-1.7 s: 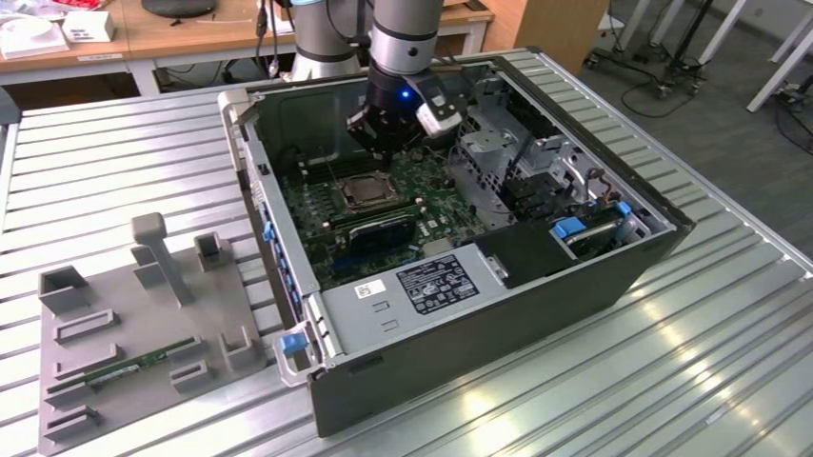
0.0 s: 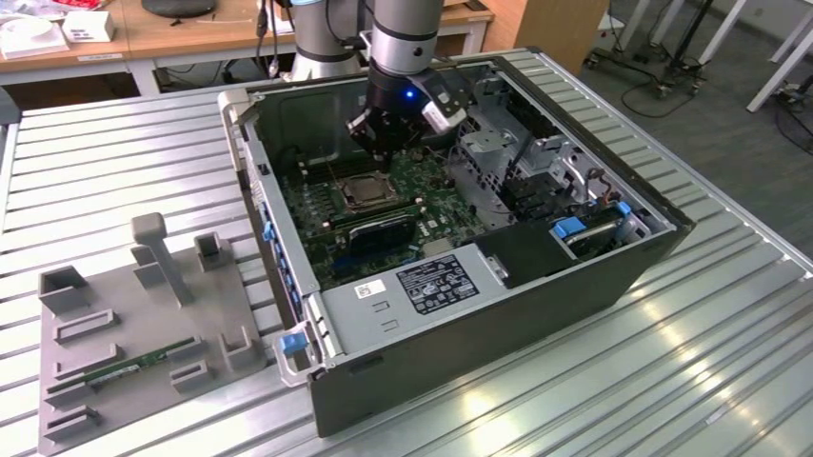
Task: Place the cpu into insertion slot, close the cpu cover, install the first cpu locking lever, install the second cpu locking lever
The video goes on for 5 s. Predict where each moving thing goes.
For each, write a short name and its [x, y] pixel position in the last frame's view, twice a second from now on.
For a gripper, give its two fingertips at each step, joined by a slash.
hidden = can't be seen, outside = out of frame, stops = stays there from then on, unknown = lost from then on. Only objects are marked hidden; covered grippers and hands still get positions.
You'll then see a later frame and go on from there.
gripper: [384, 173]/[384, 173] [383, 174]/[383, 174] [380, 176]/[380, 176] [378, 179]/[377, 179] [378, 179]/[377, 179] [375, 180]/[374, 181] [371, 183]/[371, 183] [365, 185]/[365, 185] stops

